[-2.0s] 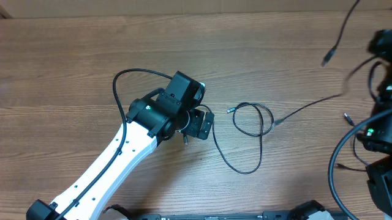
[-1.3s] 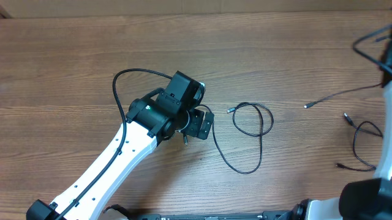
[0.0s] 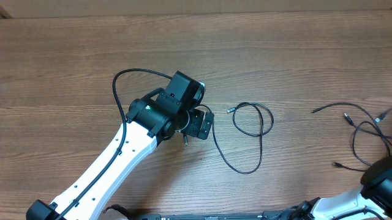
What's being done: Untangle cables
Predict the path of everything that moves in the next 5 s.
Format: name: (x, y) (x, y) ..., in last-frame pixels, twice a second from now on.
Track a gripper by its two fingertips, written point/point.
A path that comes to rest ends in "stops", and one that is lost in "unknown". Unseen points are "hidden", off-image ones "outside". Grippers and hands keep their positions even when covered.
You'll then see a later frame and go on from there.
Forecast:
looped black cable with silver plug: (236, 132) (236, 132) (236, 132) (236, 132) (235, 132) (239, 124) (248, 110) (298, 63) (371, 40) (381, 79) (364, 83)
robot's right gripper: outside (362, 50)/(383, 71) (287, 87)/(311, 103) (245, 131)/(272, 139) (242, 143)/(266, 153) (243, 135)/(243, 135) (261, 90)/(261, 90) outside outside outside (376, 42)/outside

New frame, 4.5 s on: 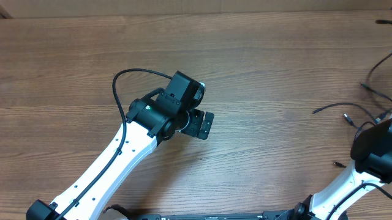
looped black cable with silver plug: (381, 79) (364, 83) (358, 84) stops
robot's left gripper: (179, 114)/(209, 124) (179, 114)/(209, 124) (179, 114)/(209, 124) (179, 114)/(209, 124) (179, 114)/(209, 124) (179, 114)/(209, 124) (175, 114)/(203, 128) (154, 118)/(182, 132) (105, 115)/(143, 121) (95, 129)/(130, 128) (95, 129)/(129, 128)
robot's right gripper: outside (376, 42)/outside (335, 49)/(357, 76) (264, 94)/(297, 106) (261, 90)/(293, 102) stops

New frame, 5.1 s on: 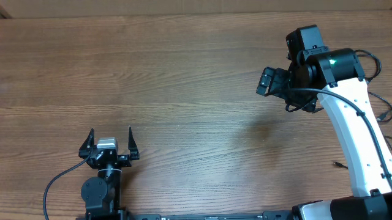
robot's right gripper: (261, 90)/(293, 102) (261, 90)/(293, 102) (271, 80)/(305, 93) (286, 95)/(311, 108) (289, 91)/(311, 102) (282, 98)/(303, 107) (281, 113)/(301, 117) (283, 120)/(308, 123) (281, 123)/(314, 121) (284, 122)/(318, 121) (284, 122)/(318, 121)

